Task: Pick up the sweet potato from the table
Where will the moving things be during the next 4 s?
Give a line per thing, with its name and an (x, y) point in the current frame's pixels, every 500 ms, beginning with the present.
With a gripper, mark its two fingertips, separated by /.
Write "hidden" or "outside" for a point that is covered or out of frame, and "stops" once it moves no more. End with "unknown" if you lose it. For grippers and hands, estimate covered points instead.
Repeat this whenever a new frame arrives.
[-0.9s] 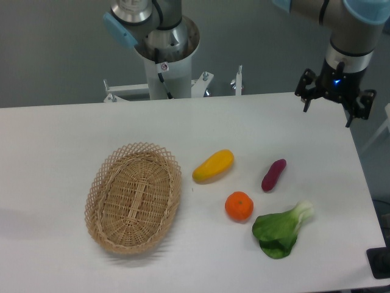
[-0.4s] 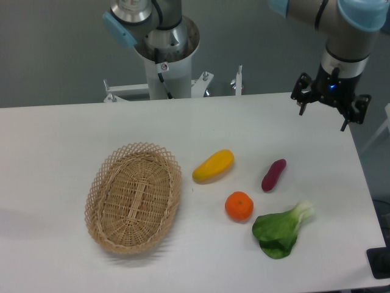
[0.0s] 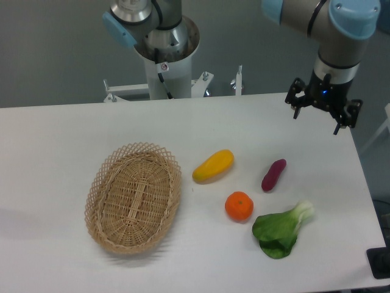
purple sweet potato: (274, 175) (274, 175) (274, 175) (274, 175) (274, 175) (276, 175) (286, 175) (270, 181) (246, 188)
gripper: (334, 129)/(297, 115) (318, 145)/(284, 132) (308, 165)/(277, 152) (291, 176)/(263, 162) (283, 176)/(266, 167) (281, 175)/(272, 171) (303, 174)/(293, 169) (279, 179)/(267, 175) (250, 189)/(237, 186)

